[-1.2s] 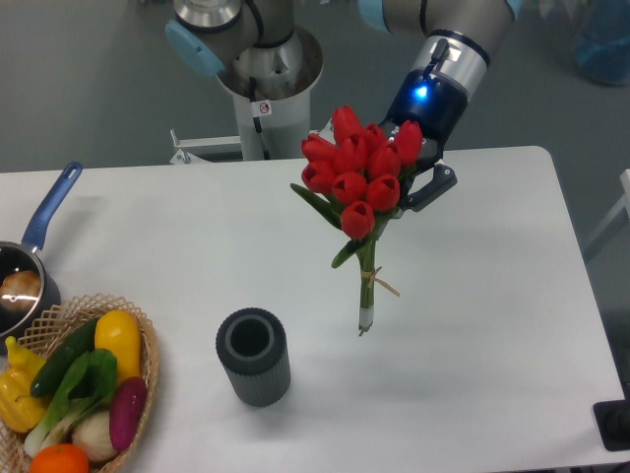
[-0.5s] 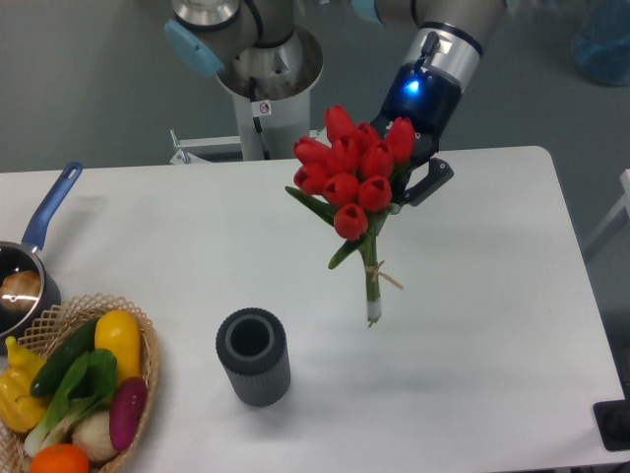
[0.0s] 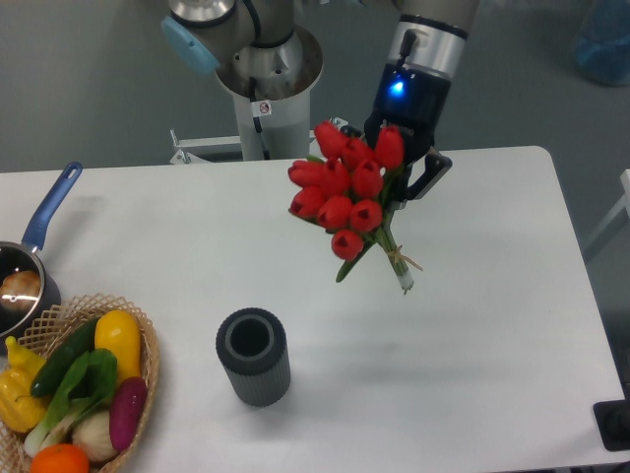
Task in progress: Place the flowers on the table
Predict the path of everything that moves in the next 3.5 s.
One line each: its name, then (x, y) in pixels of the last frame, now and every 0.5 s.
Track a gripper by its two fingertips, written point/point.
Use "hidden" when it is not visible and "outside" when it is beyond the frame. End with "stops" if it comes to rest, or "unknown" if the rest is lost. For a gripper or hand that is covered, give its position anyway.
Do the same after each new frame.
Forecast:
bouquet of red tulips: (350, 197) (342, 220) (320, 238) (303, 250) (302, 247) (308, 260) (319, 304) (321, 308)
gripper: (386, 225)/(361, 214) (383, 231)/(361, 221) (373, 233)/(355, 221) (334, 258)/(319, 242) (337, 250)/(325, 233) (345, 243)/(333, 223) (351, 255)/(328, 212) (341, 264)/(307, 225)

